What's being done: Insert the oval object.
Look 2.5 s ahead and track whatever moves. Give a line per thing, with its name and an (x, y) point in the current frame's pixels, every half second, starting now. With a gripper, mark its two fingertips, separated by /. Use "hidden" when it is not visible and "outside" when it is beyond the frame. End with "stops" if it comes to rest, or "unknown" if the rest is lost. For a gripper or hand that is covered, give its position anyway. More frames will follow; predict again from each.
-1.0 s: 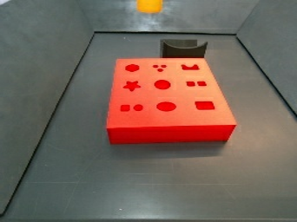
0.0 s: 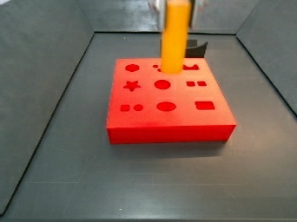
orange oval peg: (175, 37) (186, 69) (172, 78) (169, 87) (167, 95) (164, 104)
robot gripper: (161, 31)/(192, 28) (173, 66)/(201, 63) (160, 76)/(186, 73) (158, 86)/(183, 83) (155, 96)/(180, 94) (153, 106)/(176, 105)

